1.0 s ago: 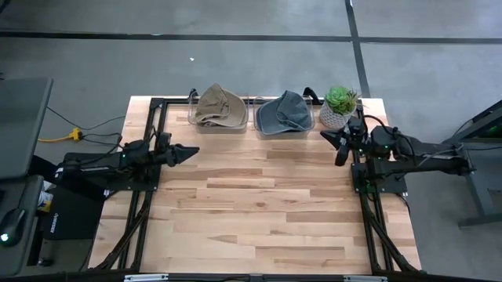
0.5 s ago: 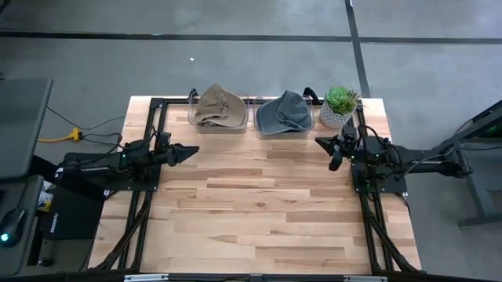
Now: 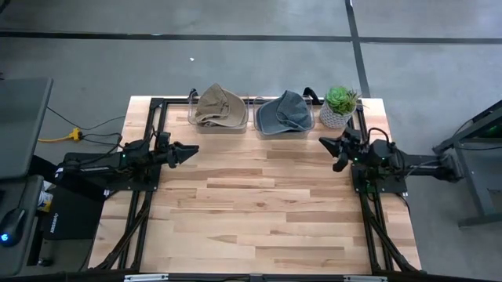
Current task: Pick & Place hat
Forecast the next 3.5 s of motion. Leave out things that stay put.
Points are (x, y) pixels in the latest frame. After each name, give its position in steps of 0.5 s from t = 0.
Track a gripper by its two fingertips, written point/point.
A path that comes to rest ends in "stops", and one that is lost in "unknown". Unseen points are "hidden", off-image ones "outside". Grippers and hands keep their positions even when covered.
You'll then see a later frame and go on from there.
robot's right gripper: (319, 139)/(319, 139) (321, 142)/(321, 142) (319, 150)/(319, 150) (315, 157)/(315, 157) stops

